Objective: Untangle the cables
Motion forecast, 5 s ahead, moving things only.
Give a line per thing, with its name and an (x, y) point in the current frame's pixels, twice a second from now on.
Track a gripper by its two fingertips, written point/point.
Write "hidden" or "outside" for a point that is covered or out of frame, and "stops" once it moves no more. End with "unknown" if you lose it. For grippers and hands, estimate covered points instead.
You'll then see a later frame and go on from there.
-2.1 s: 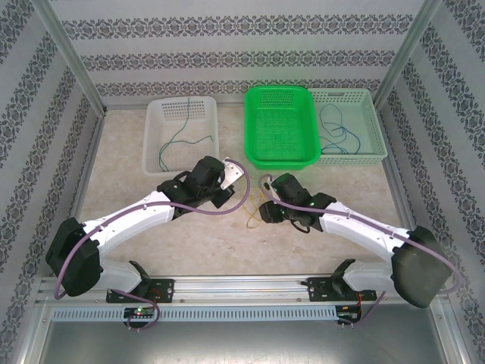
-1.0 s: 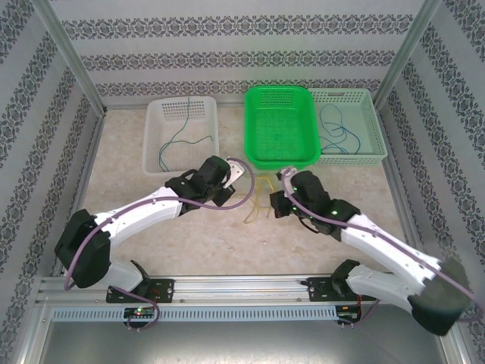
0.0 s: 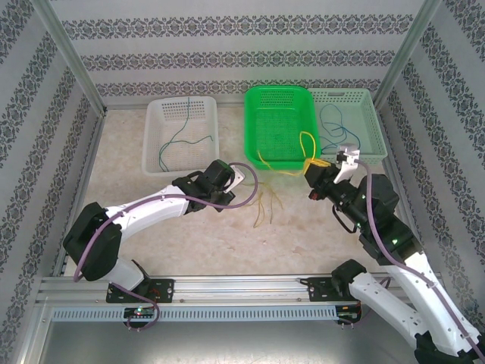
yellow cable: (296, 158) (293, 136) (288, 128) (277, 146) stops
yellow cable: (263, 201) (263, 201) (263, 201) (263, 201) (263, 201) (264, 199) (272, 187) (279, 175) (286, 165) stops
yellow cable: (252, 198) (252, 198) (252, 198) (252, 198) (252, 197) (252, 196) (250, 195) (248, 195) (246, 196) (243, 202) (241, 207)
robot's left gripper: (225, 191)/(225, 192) (225, 191)/(225, 192) (225, 192)/(226, 192) (225, 192)/(226, 193) (225, 192)/(226, 193) (226, 188)/(227, 189) (225, 186)/(226, 187) (221, 185)/(222, 186) (217, 193)/(218, 194) (210, 185)/(229, 200) (210, 180)/(232, 198)
robot's right gripper: (306, 162)/(306, 161) (301, 130)/(302, 130) (296, 120)/(297, 120) (278, 125)/(295, 127) (275, 148)/(292, 148) (260, 204)/(274, 204) (253, 211)/(265, 212) (260, 207)/(261, 207) (284, 185)/(285, 185) (279, 191)/(279, 191) (280, 190)/(281, 189)

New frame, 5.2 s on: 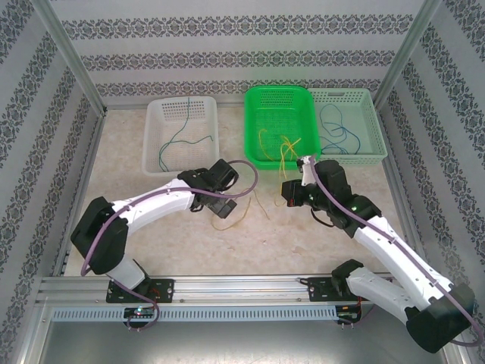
yellow cable: (285, 168) (269, 171) (257, 174) (262, 170) (267, 165) (280, 162) (295, 158) (270, 162) (248, 167) (243, 172) (241, 170)
robot's left gripper: (205, 188)/(226, 206) (218, 174)/(241, 189) (235, 171)/(254, 182) (242, 168)/(253, 174) (244, 167)/(246, 167) (243, 166)/(243, 167) (229, 165)/(239, 162) (192, 149)/(214, 148) (222, 139)/(235, 143) (235, 155)/(242, 162) (240, 161)/(242, 163)
robot's right gripper: (281, 187)/(282, 187) (269, 191)/(270, 191) (259, 193)/(259, 193) (255, 194)/(255, 194) (267, 187)/(268, 186) (292, 179)/(293, 179) (289, 182)/(289, 182) (269, 184)/(270, 183) (263, 190)/(264, 189) (263, 195)/(263, 194) (261, 195)/(261, 194)

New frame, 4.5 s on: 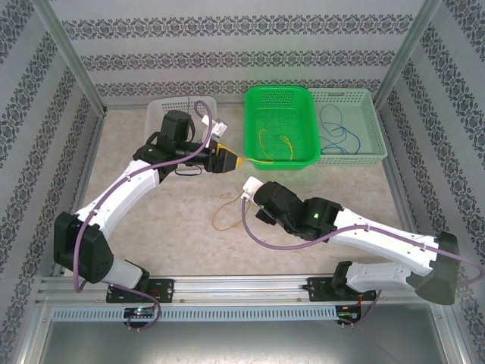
yellow cable: (243, 172) (241, 170) (239, 168) (229, 166) (225, 155) (249, 133) (272, 110) (285, 112) (290, 129) (292, 137) (291, 138)
robot's left gripper: (235, 155)/(242, 161) (240, 161)/(242, 163) (239, 158)/(239, 158) (219, 145)/(220, 145) (195, 142)/(195, 141) (167, 142)/(176, 136) (154, 143)/(175, 132) (151, 148)/(174, 138) (152, 154)/(177, 144) (173, 191)/(195, 185) (194, 214)/(212, 211)
robot's right gripper: (263, 195)/(263, 194) (261, 195)/(261, 194) (262, 193)/(262, 192) (245, 195)/(246, 194) (224, 196)/(225, 196) (230, 194)/(231, 193) (287, 141)/(287, 141) (286, 127)/(286, 126) (279, 142)/(297, 139) (280, 143)/(300, 141) (261, 200)/(277, 197)

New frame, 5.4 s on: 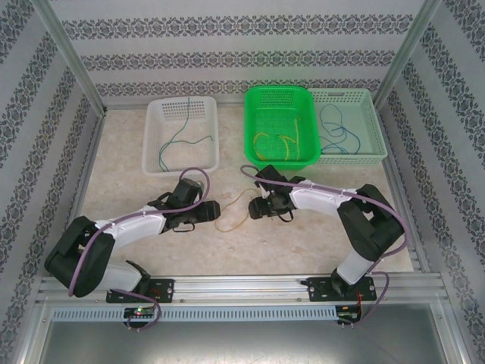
yellow cable: (242, 210) (242, 207) (237, 196) (234, 175) (232, 158) (228, 150) (222, 151) (221, 151) (237, 151) (254, 165) (258, 178)
robot's left gripper: (202, 213)/(217, 211) (200, 208)/(217, 205) (190, 196)/(211, 193) (185, 190)/(206, 182) (187, 185)/(204, 175) (197, 179)/(211, 170) (199, 168)/(212, 160) (199, 161)/(203, 159) (207, 157)/(208, 157) (206, 178)/(207, 178) (194, 178)/(195, 179)
robot's right gripper: (255, 213)/(270, 210) (260, 210)/(267, 207) (264, 196)/(264, 196) (260, 177)/(261, 177) (252, 165)/(253, 165) (244, 159)/(244, 159) (237, 161)/(238, 161) (233, 168)/(233, 168) (253, 169)/(253, 169) (302, 185)/(302, 184) (309, 191)/(310, 191)

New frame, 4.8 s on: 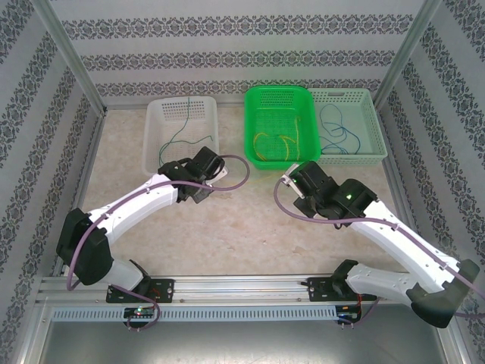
yellow cable: (255, 176) (264, 169) (282, 146) (295, 130) (288, 119) (283, 117) (281, 119) stops
robot's left gripper: (199, 182)/(199, 183) (190, 165)/(197, 175) (164, 136)/(197, 150) (167, 146)/(199, 158) (166, 149)/(197, 160) (164, 154)/(195, 164) (161, 162)/(192, 168) (138, 187)/(167, 183) (129, 184)/(157, 178) (141, 176)/(168, 175) (139, 172)/(165, 171)
robot's right gripper: (308, 193)/(308, 192) (310, 188)/(310, 187) (320, 159)/(321, 159) (321, 138)/(322, 138) (314, 124)/(314, 124) (299, 125)/(305, 130) (292, 128)/(311, 141) (312, 164)/(339, 168) (311, 171)/(338, 170) (312, 168)/(338, 168) (312, 166)/(338, 166)

